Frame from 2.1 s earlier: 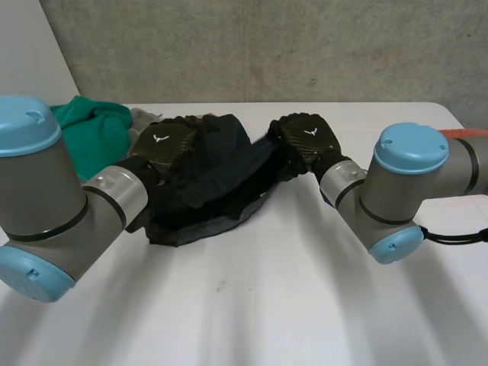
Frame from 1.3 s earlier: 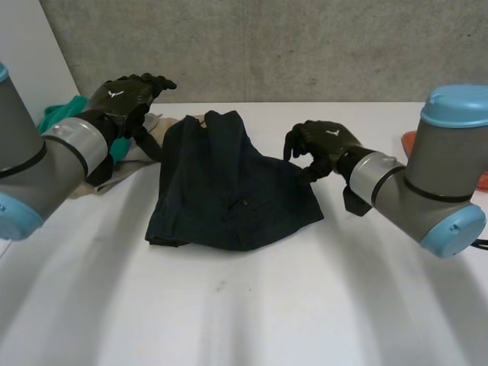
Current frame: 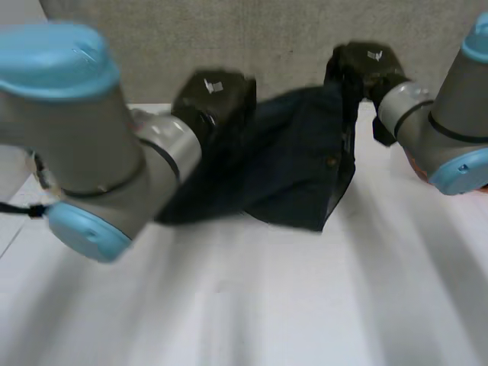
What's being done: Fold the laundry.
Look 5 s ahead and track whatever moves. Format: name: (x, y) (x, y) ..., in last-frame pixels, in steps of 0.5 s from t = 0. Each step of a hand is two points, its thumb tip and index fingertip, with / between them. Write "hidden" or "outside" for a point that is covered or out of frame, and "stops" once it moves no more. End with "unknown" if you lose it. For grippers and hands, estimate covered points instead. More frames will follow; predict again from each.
black shorts: (267, 160) (264, 198) (263, 206) (248, 116) (248, 200) (253, 212) (257, 219) (258, 210) (264, 214) (267, 212) (257, 163)
left robot hand: (236, 137)/(250, 113) (210, 206)/(225, 178) (219, 265)/(229, 240) (122, 34)/(131, 15) (152, 76)/(158, 50) (163, 203)/(181, 155) (174, 299)/(200, 242) (180, 259)/(201, 231) (174, 202)/(201, 164) (196, 254)/(213, 229) (153, 151)/(167, 120)
right robot hand: (345, 103)/(329, 88) (370, 198)/(349, 139) (347, 215)/(329, 194) (370, 80)/(361, 57) (338, 133)/(322, 113) (360, 218)/(324, 175) (375, 274)/(330, 220) (365, 230)/(347, 201) (366, 230)/(349, 203) (369, 207)/(357, 186) (393, 135)/(377, 114)

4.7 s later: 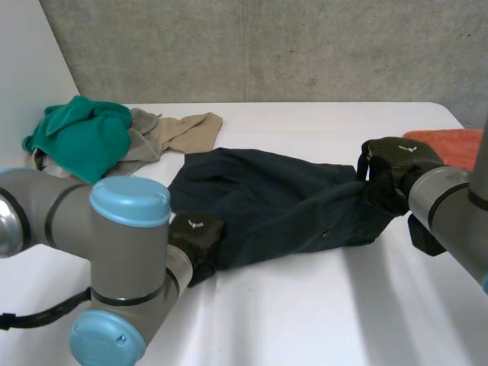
black shorts: (268, 210) (250, 131) (259, 46) (266, 139) (273, 233) (275, 267) (274, 265) (270, 264) (263, 262) (257, 261) (256, 253)
left robot hand: (204, 274)/(218, 255) (118, 69)/(133, 30) outside outside (187, 336)/(213, 305) (188, 259)/(213, 232) (192, 209)/(214, 190) (189, 212)/(209, 195) (180, 215)/(198, 197) (165, 219)/(182, 197) (150, 246)/(174, 210)
right robot hand: (370, 198)/(360, 180) (408, 93)/(389, 70) outside outside (385, 309)/(366, 286) (379, 300)/(360, 277) (375, 294)/(355, 271) (374, 294)/(354, 271) (372, 294)/(353, 271) (369, 294)/(351, 271) (367, 269)/(350, 248)

